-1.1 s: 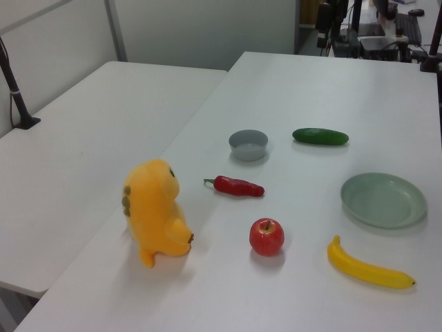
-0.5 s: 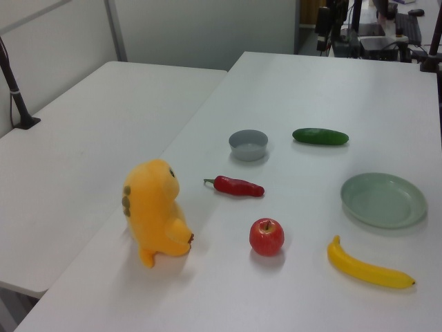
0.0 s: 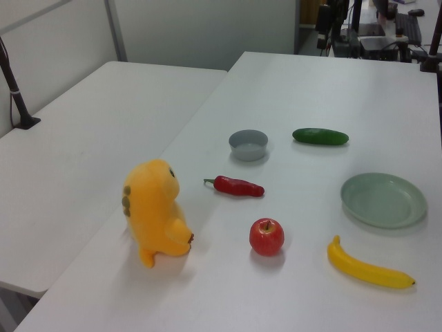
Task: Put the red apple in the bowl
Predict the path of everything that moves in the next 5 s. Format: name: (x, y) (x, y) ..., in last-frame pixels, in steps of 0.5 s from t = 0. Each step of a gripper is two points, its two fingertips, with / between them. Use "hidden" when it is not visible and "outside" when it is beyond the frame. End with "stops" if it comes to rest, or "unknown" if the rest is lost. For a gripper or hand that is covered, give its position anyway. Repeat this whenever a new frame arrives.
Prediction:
red apple: (267, 237) (267, 237) (267, 237) (267, 237) (267, 237) (267, 237) (267, 237) (267, 237) (266, 234) (266, 235) (251, 193)
gripper: (335, 39)/(322, 48) (335, 43)/(324, 53) (313, 59)/(305, 70) (296, 104)/(289, 118) (285, 156)/(282, 174) (278, 182)/(278, 204) (270, 207)/(269, 232) (267, 208)/(267, 234) (266, 216)/(268, 239) (266, 220)/(268, 241) (253, 180)/(251, 199)

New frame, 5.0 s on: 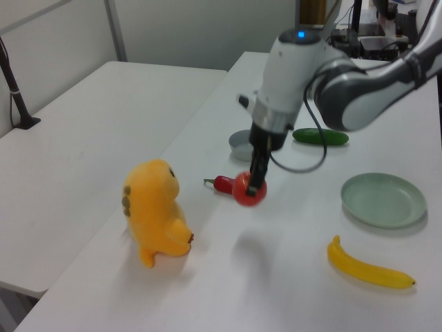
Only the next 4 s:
red apple: (249, 189) (249, 134) (257, 115) (259, 120) (253, 133) (251, 139) stops
gripper: (252, 175)/(250, 193) (255, 122)/(246, 136) (265, 99)/(255, 113) (266, 111)/(257, 124) (263, 115)/(252, 130) (263, 113)/(251, 131) (290, 94)/(277, 113) (322, 62)/(306, 76) (339, 51)/(325, 64)

